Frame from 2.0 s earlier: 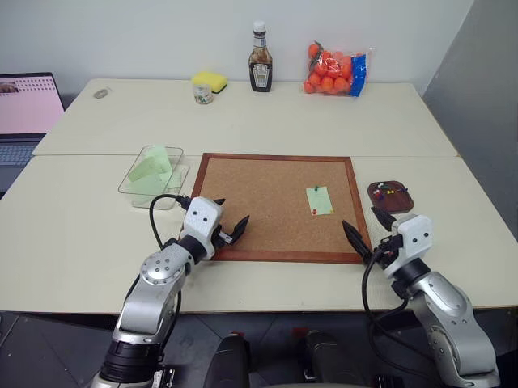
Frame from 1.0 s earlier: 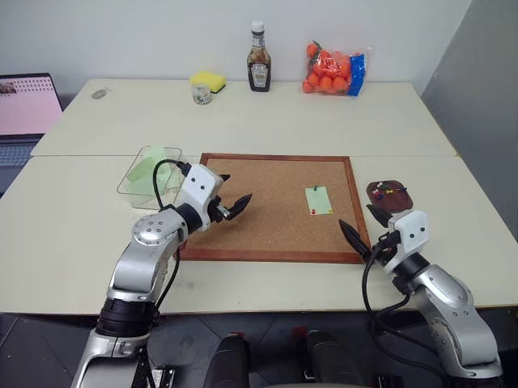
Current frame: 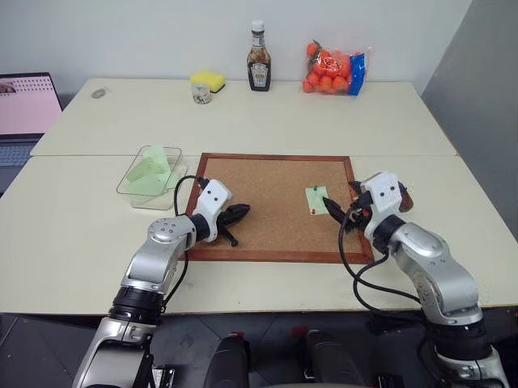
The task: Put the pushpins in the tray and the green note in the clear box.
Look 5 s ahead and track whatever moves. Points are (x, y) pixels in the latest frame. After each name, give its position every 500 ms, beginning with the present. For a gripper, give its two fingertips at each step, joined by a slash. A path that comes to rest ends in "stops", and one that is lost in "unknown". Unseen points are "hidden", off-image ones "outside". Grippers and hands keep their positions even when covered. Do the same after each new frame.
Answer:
right gripper: (322, 196)/(348, 182) (312, 192)/(335, 179) (306, 190)/(326, 179) (311, 190)/(320, 185) (313, 187)/(318, 185) (315, 178)/(319, 176) (356, 174)/(360, 172) (379, 182)/(389, 179) (374, 186)/(391, 180) (350, 197)/(370, 190) (337, 203)/(349, 199)

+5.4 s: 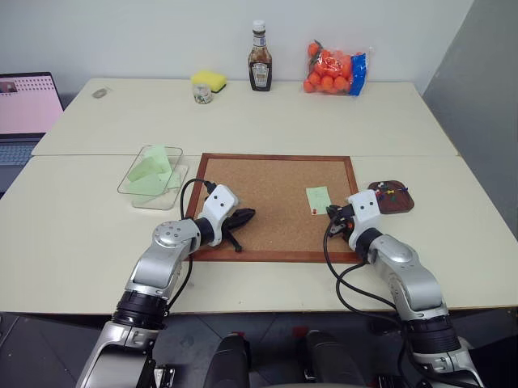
right gripper: (326, 208)/(333, 205) (329, 204)/(333, 201) (344, 197)/(347, 195) (387, 197)/(390, 194) (386, 199)/(389, 197) (384, 201)/(388, 199) (381, 203)/(392, 198) (376, 186)/(397, 183) (329, 205)/(348, 195) (316, 211)/(331, 202) (312, 212)/(319, 207)

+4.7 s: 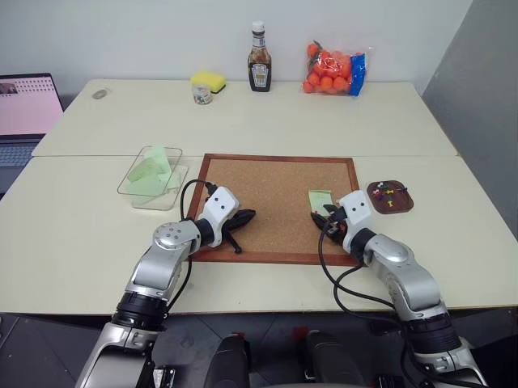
green paper note: (321, 203) (321, 203) (324, 191) (327, 182) (316, 179) (308, 175) (305, 175) (304, 178) (298, 178) (285, 172) (277, 167)
left gripper: (255, 210)/(256, 213) (255, 210)/(256, 213) (256, 211)/(257, 213) (257, 203)/(258, 205) (267, 171)/(280, 175) (301, 173)/(309, 178) (303, 171)/(308, 175) (300, 172)/(303, 175) (295, 169)/(297, 171) (283, 162)/(285, 164) (276, 157)/(277, 159)
right gripper: (311, 213)/(324, 205) (312, 212)/(316, 209) (320, 196)/(323, 193) (318, 191)/(321, 188) (308, 188)/(310, 186) (301, 188)/(303, 185) (297, 188)/(299, 185) (296, 184)/(299, 182) (310, 176)/(313, 172) (363, 168)/(368, 165) (365, 173)/(379, 168)

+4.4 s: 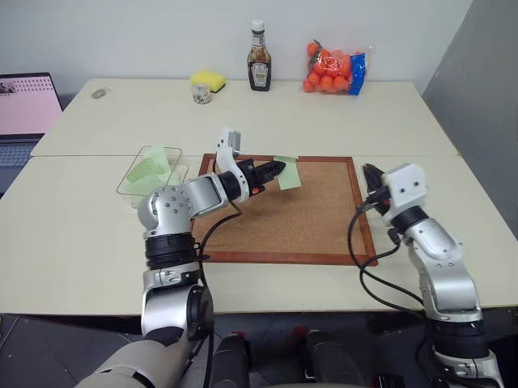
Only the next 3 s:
green paper note: (287, 173) (279, 168) (271, 163) (248, 150) (159, 151) (153, 164) (155, 171)
left gripper: (285, 162)/(287, 165) (277, 158)/(279, 160) (269, 153)/(271, 155) (246, 139)/(248, 141) (154, 142)/(157, 144) (142, 151)/(151, 151) (123, 149)/(156, 145)
right gripper: (363, 167)/(366, 164) (365, 172)/(377, 168) (367, 178)/(387, 171) (350, 183)/(373, 171) (268, 189)/(283, 165) (256, 189)/(271, 166) (256, 191)/(270, 167)

